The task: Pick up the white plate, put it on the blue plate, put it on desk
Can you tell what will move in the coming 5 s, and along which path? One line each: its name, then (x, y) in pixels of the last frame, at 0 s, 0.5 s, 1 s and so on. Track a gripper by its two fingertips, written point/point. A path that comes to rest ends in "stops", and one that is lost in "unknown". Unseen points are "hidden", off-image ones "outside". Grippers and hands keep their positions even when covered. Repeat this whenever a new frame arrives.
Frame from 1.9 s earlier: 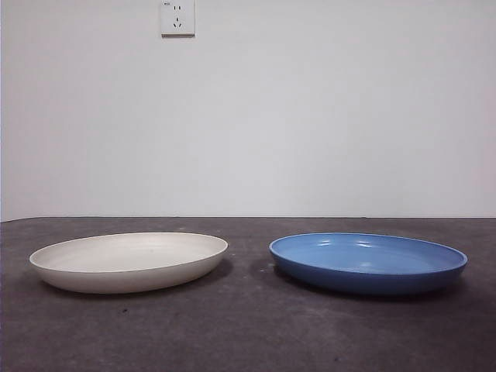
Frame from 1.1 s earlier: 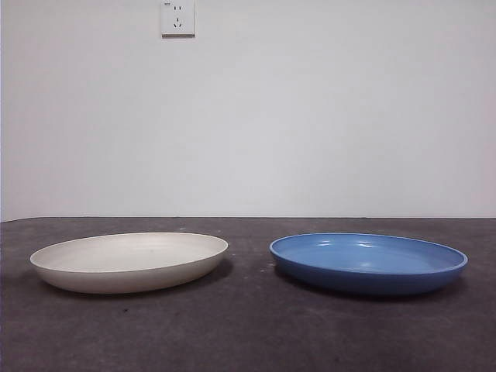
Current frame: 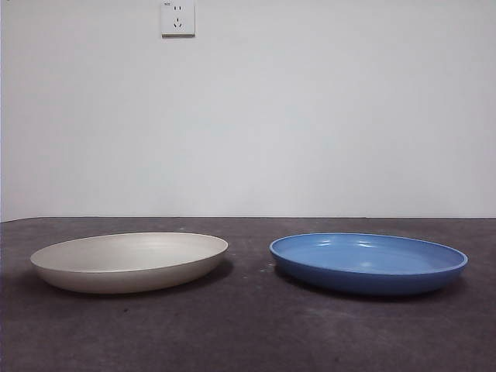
white plate: (129, 262) (129, 262) (129, 262) (129, 262) (129, 262) (129, 262) (129, 262) (129, 261) (166, 182) (242, 156) (318, 169)
left gripper: outside outside (8, 115)/(74, 81) (24, 153)/(90, 134) (30, 211)/(95, 203) (26, 251)/(90, 242) (41, 260)/(73, 259) (59, 256)/(68, 256) (95, 174)/(101, 173) (161, 150)/(167, 148) (232, 166)/(238, 164)

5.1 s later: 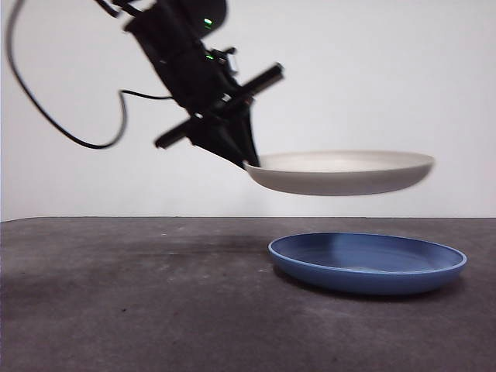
white plate: (339, 172) (360, 226) (363, 244) (363, 251) stops
left gripper: (252, 171)/(259, 168) (268, 214)/(279, 211) (268, 230)/(287, 225) (262, 240)/(304, 230) (255, 178)/(296, 165) (186, 55)/(224, 35) (134, 23)/(170, 1) (113, 24)/(147, 0) (105, 25)/(139, 0) stops
right gripper: outside outside outside outside outside outside outside outside (489, 75)/(494, 97) (432, 200)/(494, 211) (427, 251)/(473, 257)

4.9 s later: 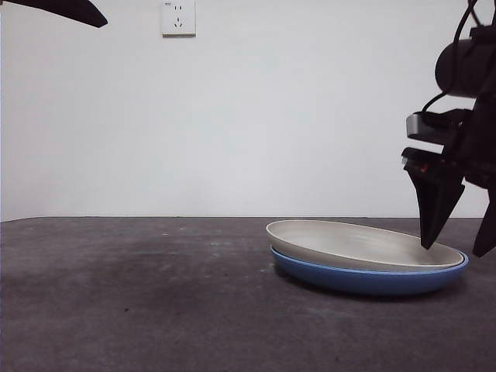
white plate: (363, 251) (363, 251) (363, 252) (361, 239) (330, 187) (268, 156) (236, 214) (238, 242) (239, 246) stops
blue plate: (368, 263) (368, 263) (368, 263) (367, 250) (335, 198) (273, 168) (241, 227) (243, 254) stops
right gripper: (426, 249)/(477, 257) (430, 258)/(460, 260) (438, 259)/(446, 261) (434, 225)/(442, 226) (403, 179)/(410, 180) (345, 155)/(351, 158) (313, 213)/(320, 215) (315, 242)/(324, 245) (303, 220)/(335, 234) (313, 154)/(352, 173) (366, 70)/(408, 100)

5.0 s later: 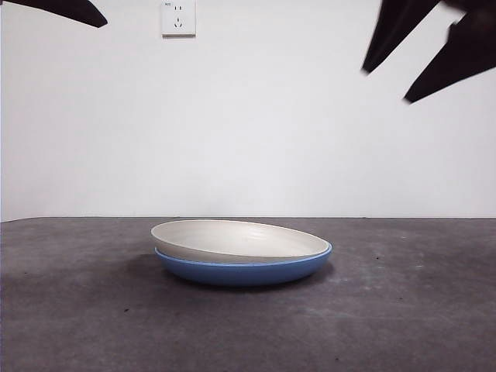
right gripper: (364, 73)/(406, 102) (414, 13)/(455, 53) (435, 0)/(465, 41) (445, 13)/(454, 25) (446, 16)/(451, 22) stops

